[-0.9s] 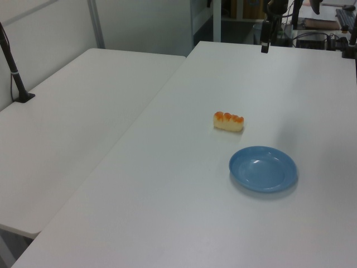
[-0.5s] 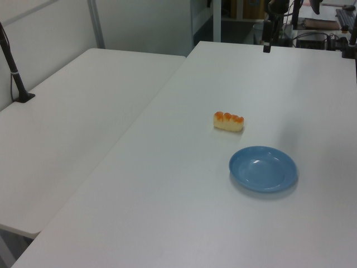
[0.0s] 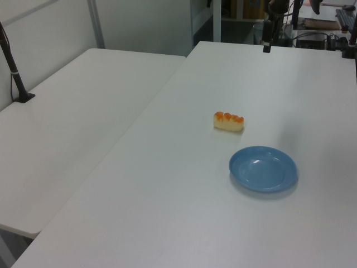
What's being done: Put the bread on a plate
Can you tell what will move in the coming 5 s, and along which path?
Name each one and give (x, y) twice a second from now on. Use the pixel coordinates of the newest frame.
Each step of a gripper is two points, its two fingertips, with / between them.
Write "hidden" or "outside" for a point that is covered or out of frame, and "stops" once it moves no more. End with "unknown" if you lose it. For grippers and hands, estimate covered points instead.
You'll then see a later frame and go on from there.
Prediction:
bread roll with orange top: (229, 122) (229, 122) (229, 122) (229, 122) (228, 121) (227, 117) (237, 113) (250, 132) (263, 157) (270, 165) (271, 166)
gripper: (274, 43)/(267, 52) (272, 49)/(265, 58) (252, 76)/(244, 85) (233, 107)/(224, 118) (232, 117)/(224, 129) (229, 114)/(224, 120) (238, 110)/(234, 117) (253, 128)/(251, 137) (265, 144)/(265, 157) (266, 139)/(263, 158) (261, 105)/(255, 120)

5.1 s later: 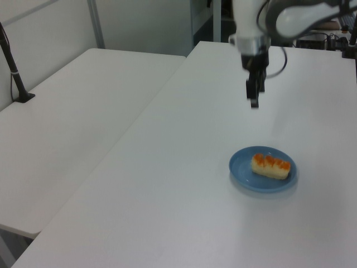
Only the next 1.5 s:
gripper: (261, 90)/(255, 104) (268, 54)/(261, 66) (269, 51)/(261, 62) (268, 48)/(260, 59)

